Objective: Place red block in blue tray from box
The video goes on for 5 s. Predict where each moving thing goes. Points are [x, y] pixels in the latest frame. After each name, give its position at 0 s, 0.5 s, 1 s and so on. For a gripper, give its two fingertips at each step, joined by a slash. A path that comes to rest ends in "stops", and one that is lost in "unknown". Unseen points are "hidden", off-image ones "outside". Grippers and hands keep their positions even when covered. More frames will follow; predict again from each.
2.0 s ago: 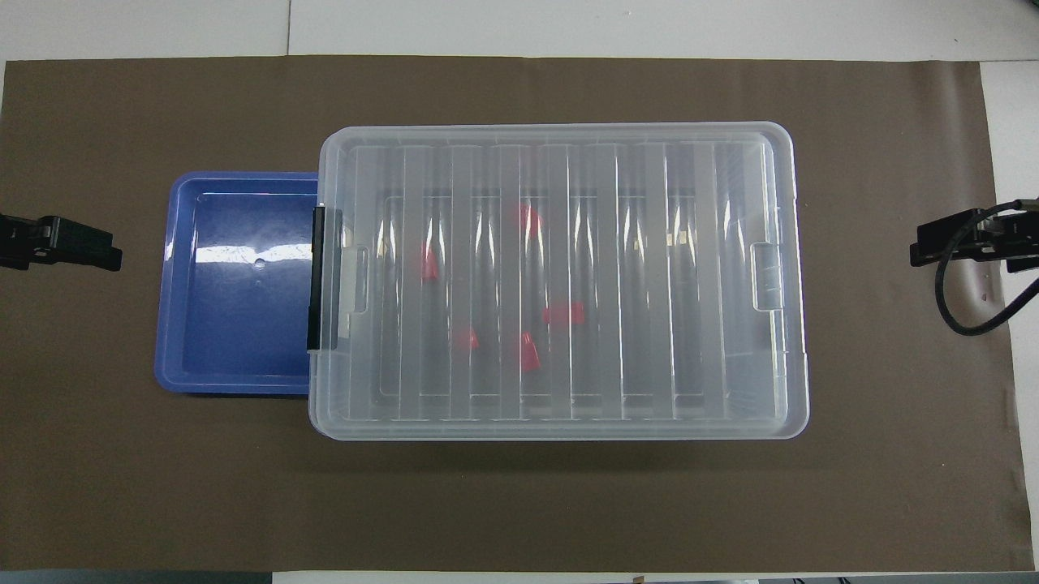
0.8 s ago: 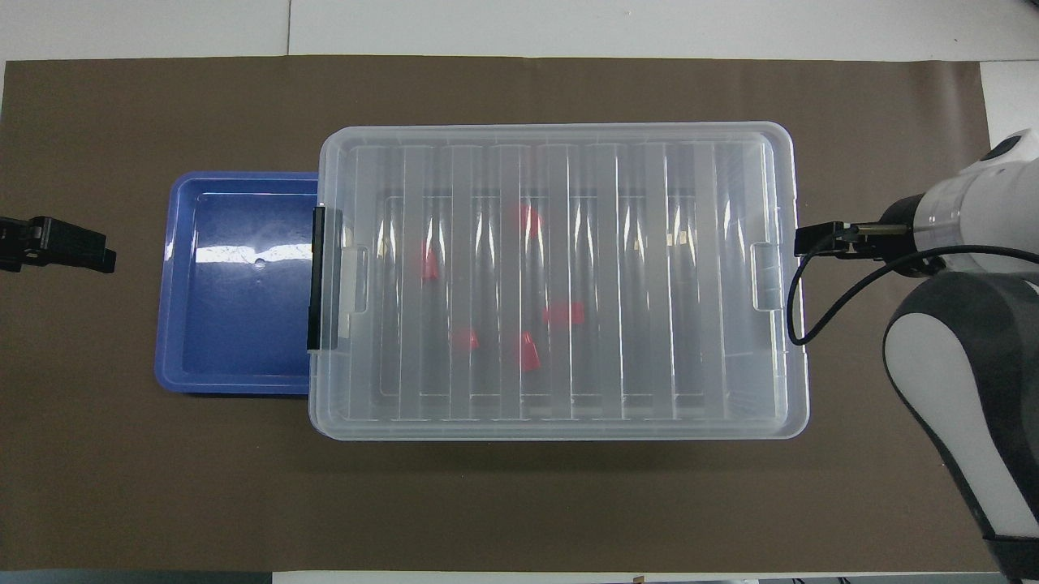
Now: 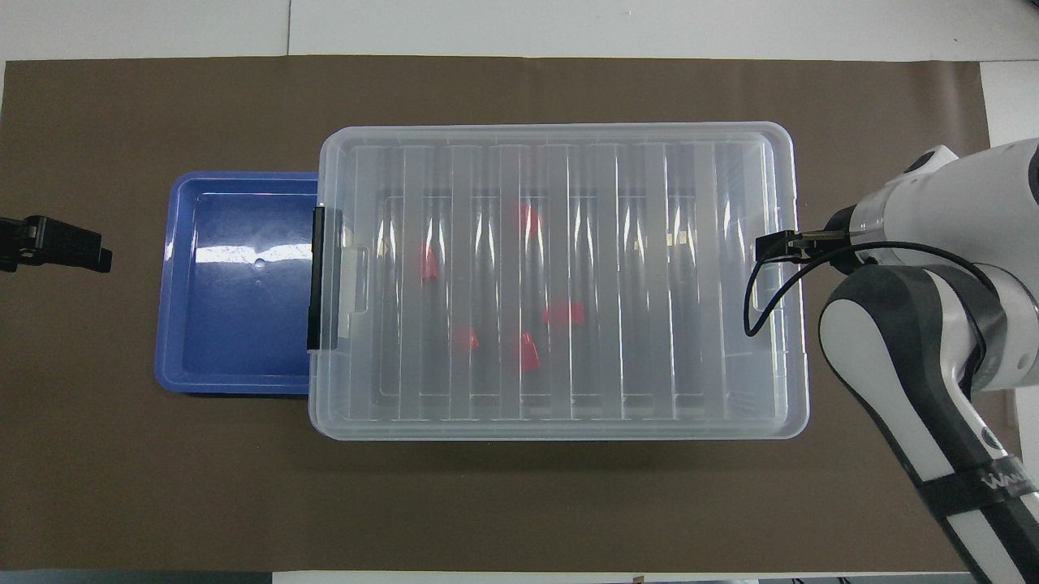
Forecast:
clear plastic lid: [558, 281] [578, 279] [626, 282] [657, 282] [695, 284] [715, 284] [726, 284] stops
robot's left gripper: [94, 258]/[5, 259] [94, 258]/[5, 259] [94, 255]/[4, 256] [107, 254]/[18, 252] [197, 249]/[110, 242] [357, 257]/[280, 255] [428, 243]/[363, 249] [442, 252]/[381, 257] [449, 259]/[393, 265] [448, 262]/[408, 266] [436, 253]/[415, 255]
robot's right gripper: [831, 254]/[765, 252] [860, 253]/[795, 255] [911, 252]/[846, 258] [949, 252]/[884, 263] [981, 254]/[917, 267] [1003, 257]/[938, 272] [1008, 258]/[943, 274] [1017, 250]/[951, 268] outside/[964, 262] outside/[965, 277] [1008, 266]/[920, 273]

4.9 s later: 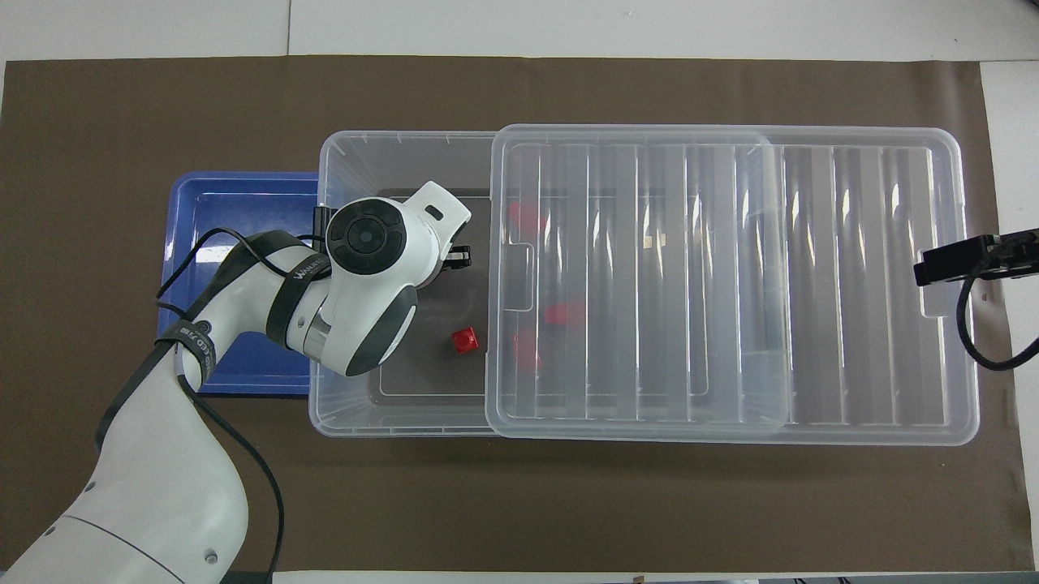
clear plastic lid: [731, 284] [731, 284] [731, 284] [731, 284] [730, 284] [729, 284] [721, 283] [677, 281] [615, 280] [585, 279] [577, 279]
red block: hidden hidden [314, 249] [224, 240] [229, 243] [241, 250] [247, 256] stops
robot's left gripper: [439, 257]/[418, 259] [412, 255]/[388, 258] [317, 263]/[289, 264] [234, 257]/[208, 257] [237, 253]/[214, 254] [252, 259]/[231, 259] [265, 258]/[217, 256] [240, 240]/[176, 239] [184, 228]/[111, 232] [100, 228]/[15, 228] [78, 244]/outside
robot's right gripper: [1011, 266]/[923, 273] [1007, 267]/[920, 272] [1002, 264]/[917, 269] [1035, 260]/[1009, 262] [1010, 259]/[1009, 259] [978, 258]/[977, 258] [965, 262]/[964, 262] [912, 254]/[911, 254] [849, 252]/[848, 252] [824, 253]/[823, 253] [810, 254]/[810, 254]

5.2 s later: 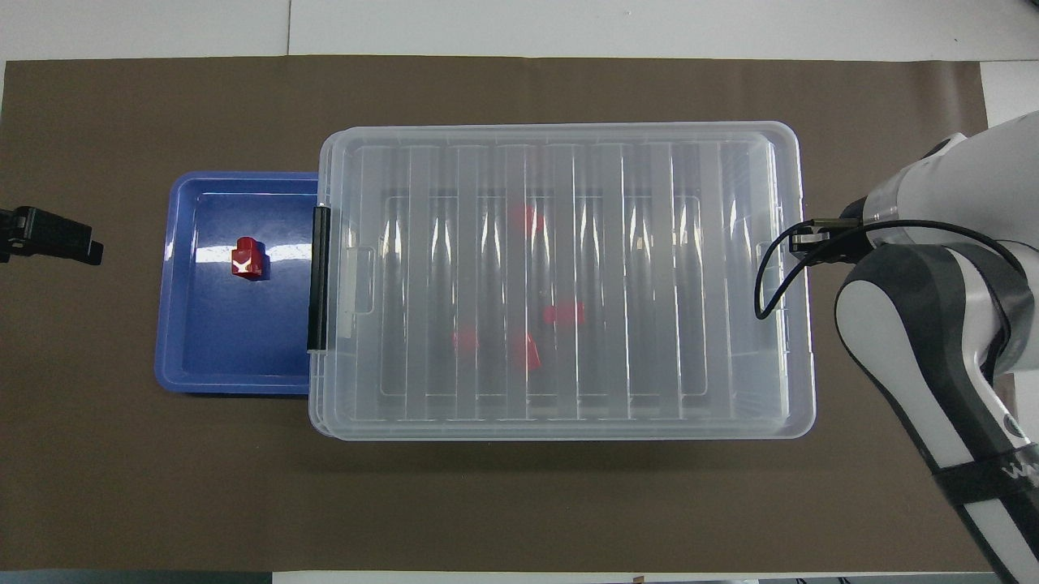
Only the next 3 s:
clear plastic lid: [568, 279] [565, 280] [556, 281] [547, 282] stops
robot's right gripper: [807, 254]/[806, 254] [807, 254]/[806, 254] [796, 256]/[796, 256] [830, 259]/[829, 259] [952, 283]/[920, 280] [1007, 282]/[914, 277] [1031, 277]/[941, 266]

